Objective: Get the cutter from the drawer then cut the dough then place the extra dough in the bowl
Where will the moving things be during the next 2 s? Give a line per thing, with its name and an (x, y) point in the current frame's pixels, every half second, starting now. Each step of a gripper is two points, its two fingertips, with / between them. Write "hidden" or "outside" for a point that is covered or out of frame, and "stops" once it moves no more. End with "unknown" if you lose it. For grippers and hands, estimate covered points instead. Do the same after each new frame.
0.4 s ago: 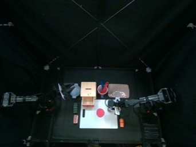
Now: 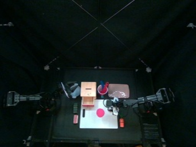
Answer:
left gripper: (79, 84)/(77, 82) (81, 79)/(79, 76) (82, 80)/(81, 76) (90, 80)/(88, 77) (92, 80)/(91, 77)
right gripper: (108, 109)/(108, 111) (100, 110)/(100, 113) (91, 113)/(91, 115) (85, 115)/(86, 117) (83, 115)/(84, 117)

